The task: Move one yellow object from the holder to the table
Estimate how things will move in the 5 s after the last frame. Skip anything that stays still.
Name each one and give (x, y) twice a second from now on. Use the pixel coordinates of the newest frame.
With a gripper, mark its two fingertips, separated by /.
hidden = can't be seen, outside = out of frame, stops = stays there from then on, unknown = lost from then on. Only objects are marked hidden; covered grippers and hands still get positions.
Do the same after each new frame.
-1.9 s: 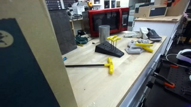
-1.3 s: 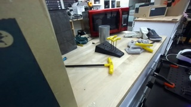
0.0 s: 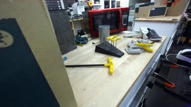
gripper: (171, 2)/(169, 6) (171, 2)/(169, 6) (171, 2)/(169, 6) (171, 2)/(169, 6) (171, 2)/(169, 6) (161, 6)/(157, 9) (144, 13)/(137, 15) (133, 20)/(124, 22) (126, 24)/(118, 26) (119, 27)/(111, 29) (116, 30)/(108, 32)

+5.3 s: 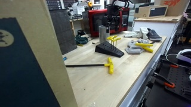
gripper: (116, 31)/(108, 33) (115, 33)/(107, 34) (114, 36)/(107, 37) (115, 37)/(107, 38) (116, 36)/(108, 38) (116, 36)/(109, 38) (116, 36)/(109, 38) (117, 36)/(108, 38) (116, 36)/(107, 38) (117, 36)/(107, 38) (119, 35)/(110, 37)

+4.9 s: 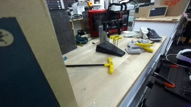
yellow T-handle hex key: (114, 40) (114, 40) (114, 40) (114, 39) (115, 37) (119, 27) (125, 15) (132, 20) (140, 26) (140, 37) (142, 43)
gripper: (119, 35)/(109, 37) (120, 36)/(110, 38) (118, 36)/(109, 38) (117, 36)/(109, 38) (118, 33)/(109, 35) (121, 21)/(113, 24) (127, 10)/(120, 13) (139, 15)/(132, 21) (142, 20)/(137, 28) (141, 25)/(137, 35) (139, 20)/(133, 28)

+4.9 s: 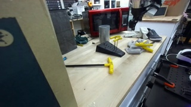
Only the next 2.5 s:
gripper: (139, 21)/(133, 30) (137, 15)/(128, 19) (127, 15)/(117, 16) (117, 21)/(108, 22) (113, 23)/(106, 25) (113, 23)/(106, 25)

